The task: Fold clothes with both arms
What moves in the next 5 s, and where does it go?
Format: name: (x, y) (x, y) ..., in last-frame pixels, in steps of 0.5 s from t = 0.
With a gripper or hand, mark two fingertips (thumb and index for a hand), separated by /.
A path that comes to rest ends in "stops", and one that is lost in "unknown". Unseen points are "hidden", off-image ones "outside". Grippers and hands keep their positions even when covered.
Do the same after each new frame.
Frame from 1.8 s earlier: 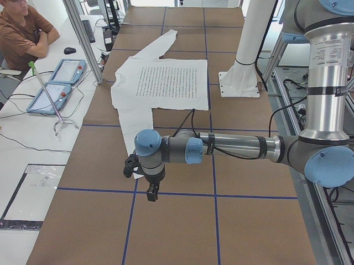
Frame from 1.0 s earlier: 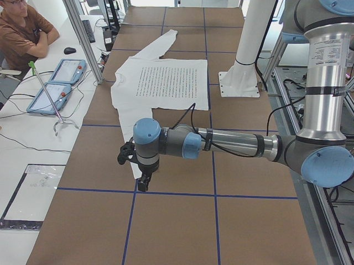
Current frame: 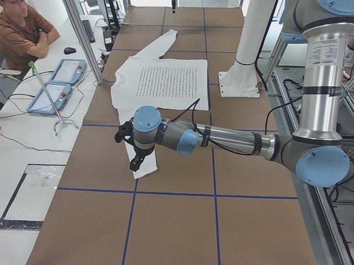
human hand: (39, 34)/(42, 31) (39, 34)/(42, 31) (39, 34)/(42, 31) (37, 28)/(39, 24) (34, 20)/(36, 15) (32, 15)/(33, 8) stops
robot's right gripper: (174, 14)/(174, 10) (176, 23)/(175, 19) (173, 31)/(172, 27) (172, 33)/(171, 29) (172, 34)/(172, 30) (172, 33)/(171, 32) (169, 31)/(169, 30) (162, 30)/(162, 30) (150, 38)/(150, 38) (140, 51)/(140, 51) (141, 65)/(141, 65)

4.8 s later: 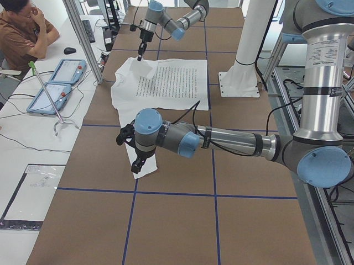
human hand: (31, 15)/(32, 9) (31, 15)/(32, 8) (31, 15)/(33, 7) (33, 15)/(35, 8) (36, 18)/(38, 13) (39, 23)/(41, 18) (42, 28)/(44, 23) (41, 30)/(43, 26) (39, 33)/(42, 29) stops
robot's left gripper: (138, 170)/(149, 153) (138, 170)/(149, 153) (138, 170)/(149, 153) (138, 169)/(148, 153) (138, 169)/(148, 153) (137, 169)/(148, 152) (136, 168)/(147, 151) (136, 168)/(146, 151) (136, 163)/(143, 146) (136, 171)/(141, 156) (133, 180)/(138, 165)
robot's right gripper: (139, 61)/(139, 61) (143, 72)/(143, 72) (146, 77)/(146, 77) (149, 80)/(149, 80) (149, 82)/(149, 82) (142, 86)/(142, 86) (139, 90)/(139, 90) (139, 92)/(141, 87) (142, 78)/(145, 72) (145, 54)/(147, 47) (149, 27)/(149, 21)

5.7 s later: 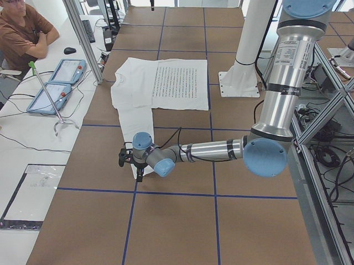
white long-sleeved shirt with printed text: (154, 95) (154, 95) (154, 95) (154, 95) (155, 95) (155, 94) (156, 91) (157, 89) (158, 86) stops
robot's left gripper: (139, 179)/(141, 164) (142, 181)/(144, 166) (144, 181)/(145, 169) (144, 180)/(145, 170) (144, 173)/(144, 172) (141, 160)/(141, 159) (141, 125)/(141, 125) (147, 85)/(147, 85) (146, 50)/(146, 50) (156, 45)/(156, 45) (156, 53)/(156, 53)
robot's right gripper: (153, 12)/(152, 6) (156, 11)/(155, 6) (156, 11)/(155, 6) (156, 11)/(155, 6) (156, 11)/(155, 6) (156, 12)/(156, 7) (158, 12)/(157, 7) (160, 13)/(160, 8) stops

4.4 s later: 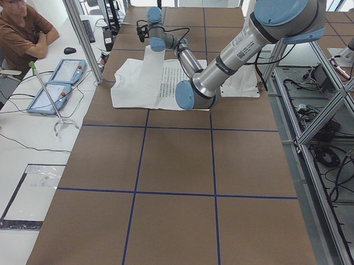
robot's left gripper: (155, 44)/(155, 44) (156, 52)/(156, 52) (163, 57)/(163, 57) (167, 59)/(167, 58) (167, 63)/(165, 53) (165, 68)/(163, 57) (171, 78)/(171, 66) (180, 86)/(180, 75) (184, 87)/(185, 76) stops
robot's right gripper: (161, 15)/(161, 10) (161, 16)/(161, 10) (161, 17)/(161, 11) (161, 18)/(161, 13) (160, 18)/(160, 13) (163, 29)/(163, 25) (177, 42)/(178, 38) (193, 57)/(194, 52) (201, 63)/(202, 57) (202, 64)/(203, 59) (203, 64)/(204, 60)

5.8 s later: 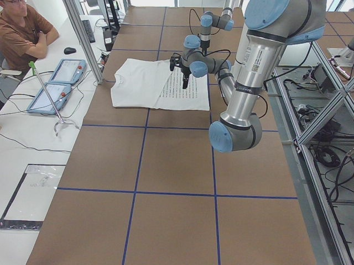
robot's left gripper: (184, 88)/(185, 77) (184, 91)/(185, 79) (199, 103)/(197, 92) (209, 110)/(206, 99) (209, 112)/(206, 102) (208, 113)/(205, 103) (206, 113)/(203, 104) (206, 112)/(204, 104) stops

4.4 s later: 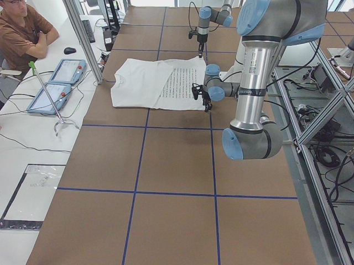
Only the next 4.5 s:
white long-sleeved shirt with printed text: (160, 84) (160, 84) (160, 84) (161, 83) (162, 83) (163, 82) (169, 82) (175, 82) (174, 82) (168, 82)
robot's left gripper: (206, 111)/(204, 105) (206, 111)/(204, 105) (205, 107)/(204, 104) (205, 105)/(205, 104) (205, 101)/(205, 101) (208, 97)/(208, 97) (218, 92)/(218, 92) (229, 87)/(229, 86) (213, 84)/(213, 84) (192, 80)/(192, 80)
robot's right gripper: (200, 58)/(200, 58) (200, 58)/(200, 58) (200, 58)/(200, 58) (200, 58)/(200, 58) (200, 56)/(200, 56) (205, 52)/(205, 51) (213, 46)/(213, 46) (216, 41)/(216, 41) (204, 40)/(204, 40) (189, 36)/(189, 36)

